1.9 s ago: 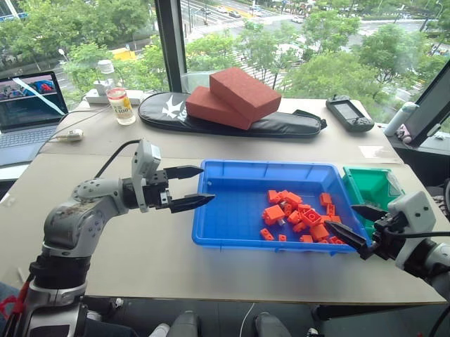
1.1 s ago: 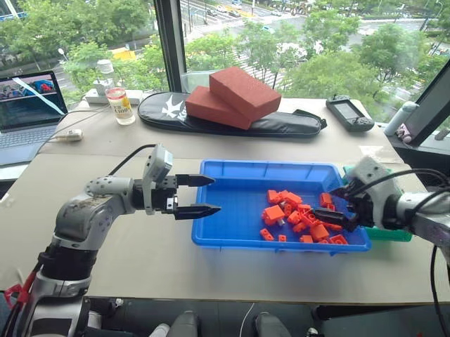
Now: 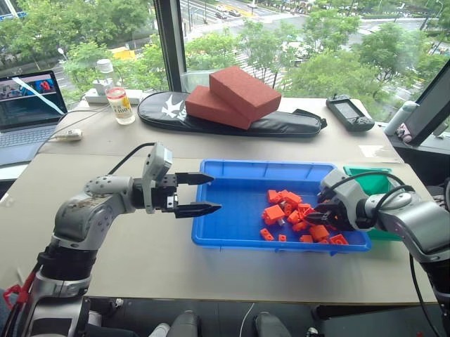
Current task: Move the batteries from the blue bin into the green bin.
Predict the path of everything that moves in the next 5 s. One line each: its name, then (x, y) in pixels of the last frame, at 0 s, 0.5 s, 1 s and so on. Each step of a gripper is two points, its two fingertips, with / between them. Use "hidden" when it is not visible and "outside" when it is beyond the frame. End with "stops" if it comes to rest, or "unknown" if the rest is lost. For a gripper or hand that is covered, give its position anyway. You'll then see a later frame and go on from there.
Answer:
gray battery: hidden (310, 214) (310, 214) (310, 214) (310, 214) (310, 214) (310, 214) (304, 212) (307, 199) hidden hidden
square red brick: (310, 216) (298, 183) (278, 186) (258, 189) (245, 191) stops
right gripper: (314, 209)/(304, 218) (302, 176)/(293, 186) (309, 183)/(299, 198) (317, 191)/(306, 210) (320, 197)/(307, 220) (317, 199)/(306, 220) (314, 205)/(305, 223) (310, 210)/(305, 219) (314, 199)/(310, 206) (311, 185)/(306, 195) (289, 189)/(283, 206)

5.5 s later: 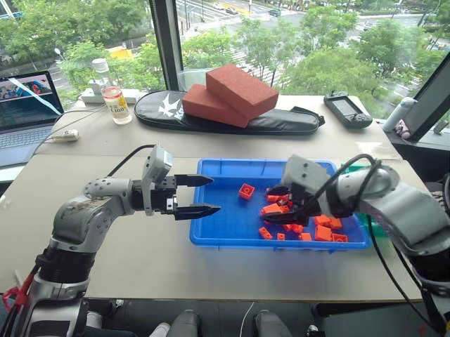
gray battery: hidden hidden hidden hidden (272, 215) (272, 215) (272, 215) (271, 211) (267, 191) (349, 130) (377, 164)
square red brick: (273, 213) (273, 213) (271, 212) (254, 202) (234, 190) (229, 190) stops
right gripper: (266, 192)/(259, 217) (266, 196)/(268, 220) (269, 201)/(270, 221) (256, 192)/(254, 210) (238, 178)/(233, 195) (257, 170)/(243, 193) (269, 203)/(251, 224) (272, 200)/(261, 220) (270, 187)/(263, 198) (345, 138)/(346, 152) (358, 168)/(350, 177)

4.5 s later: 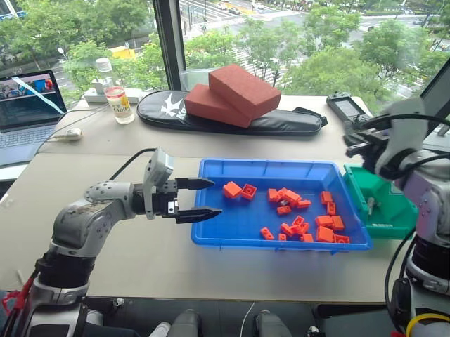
gray battery: (349, 130) (377, 164) hidden hidden hidden hidden hidden hidden hidden hidden hidden
small red brick: (288, 196) (288, 196) (288, 196) (289, 195) (290, 194) (268, 181) (236, 171) (212, 189) (209, 192) stops
small red brick: (278, 192) (278, 192) (278, 192) (278, 190) (277, 189) (271, 184) stops
right gripper: (345, 138)/(346, 152) (358, 168)/(350, 177) (298, 167)/(280, 180) (296, 177)/(284, 187) (294, 187)/(287, 194) (269, 173)/(264, 177) (239, 162)/(234, 167) (276, 170)/(264, 184) (284, 183)/(275, 199) (282, 186)/(273, 204) (281, 190)/(273, 202)

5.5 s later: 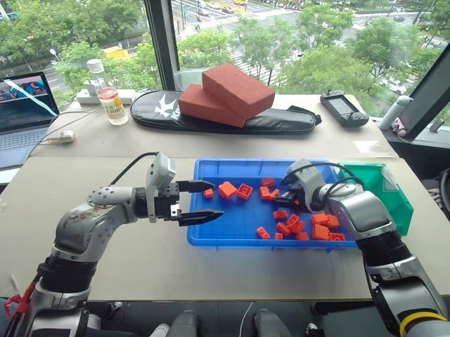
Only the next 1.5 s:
gray battery: (283, 196) (310, 201) (343, 207) (376, 213)
right gripper: (281, 194)/(273, 200) (290, 183)/(279, 196) (301, 169)/(286, 190) (313, 155)/(294, 185)

